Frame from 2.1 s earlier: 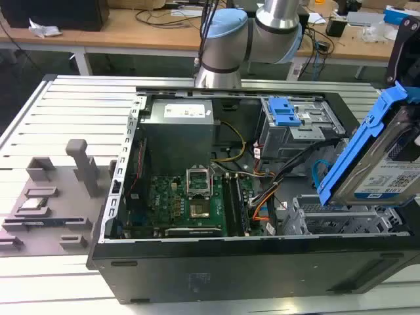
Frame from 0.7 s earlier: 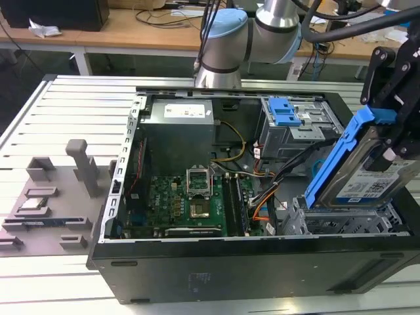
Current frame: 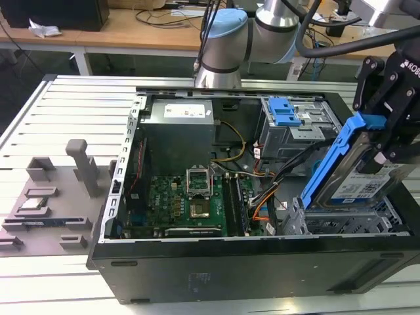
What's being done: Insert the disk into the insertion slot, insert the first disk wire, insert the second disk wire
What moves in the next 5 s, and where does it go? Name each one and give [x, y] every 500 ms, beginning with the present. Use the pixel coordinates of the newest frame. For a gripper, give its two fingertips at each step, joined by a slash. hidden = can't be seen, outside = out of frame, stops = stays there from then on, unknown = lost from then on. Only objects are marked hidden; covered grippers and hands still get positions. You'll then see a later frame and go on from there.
hard disk in blue caddy: [366, 165] [365, 166] [363, 168] [360, 171] [358, 174] [355, 177] [352, 180] [350, 183] [341, 198] [329, 217] [329, 217]
black two-finger gripper: [365, 172]/[361, 164] [364, 173]/[360, 165] [362, 175]/[358, 167] [360, 178]/[356, 170] [357, 181]/[354, 174] [355, 184]/[351, 177] [352, 187]/[349, 180] [350, 190]/[347, 183] [349, 192]/[343, 181] [348, 191]/[340, 176] [345, 187]/[341, 179]

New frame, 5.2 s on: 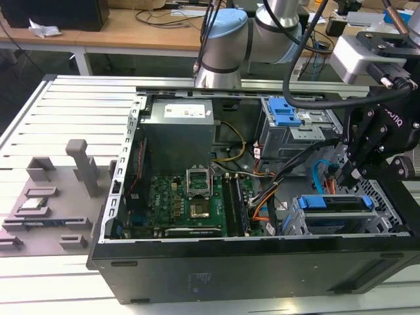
black two-finger gripper: [344, 186]/[341, 180] [349, 186]/[346, 181] [351, 180]/[348, 175] [350, 171]/[347, 166] [349, 171]/[345, 167] [347, 174]/[342, 168] [346, 179]/[337, 170] [346, 180]/[336, 172] [344, 181]/[337, 174] [343, 181]/[339, 176] [345, 185]/[342, 181]

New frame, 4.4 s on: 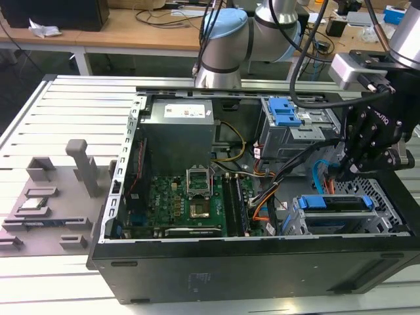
red and orange power cable: [329, 183] [331, 183] [332, 183] [333, 184] [334, 184] [335, 185] [336, 185] stops
black two-finger gripper: [343, 180]/[339, 175] [345, 184]/[341, 180] [346, 188]/[343, 184] [348, 192]/[344, 187] [349, 195]/[346, 190] [350, 198]/[347, 194] [352, 198]/[348, 194] [353, 197]/[350, 193] [355, 197]/[351, 192] [356, 196]/[352, 191] [359, 192]/[355, 187]

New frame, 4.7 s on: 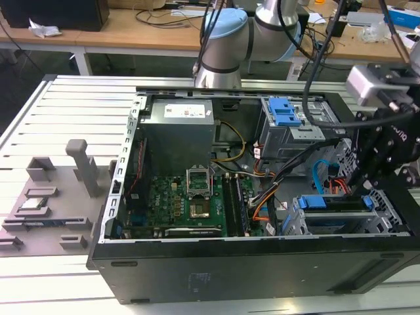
black two-finger gripper: [357, 196]/[353, 191] [360, 189]/[356, 184] [363, 182]/[359, 177] [366, 176]/[362, 171] [366, 177]/[359, 166] [361, 176]/[353, 162] [350, 174]/[342, 162] [334, 178]/[327, 166] [333, 177]/[328, 168] [332, 177]/[329, 172] [334, 182]/[330, 177]

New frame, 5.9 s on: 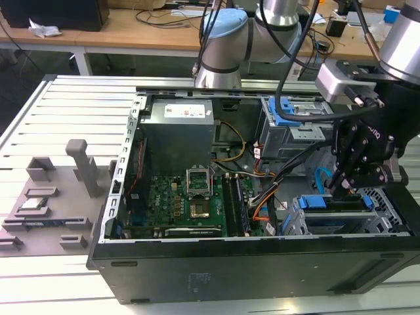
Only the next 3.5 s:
black two-finger gripper: [337, 196]/[333, 192] [337, 197]/[334, 193] [337, 198]/[334, 194] [337, 199]/[334, 195] [337, 201]/[334, 196] [337, 201]/[334, 196] [338, 200]/[335, 194] [343, 187]/[339, 182]

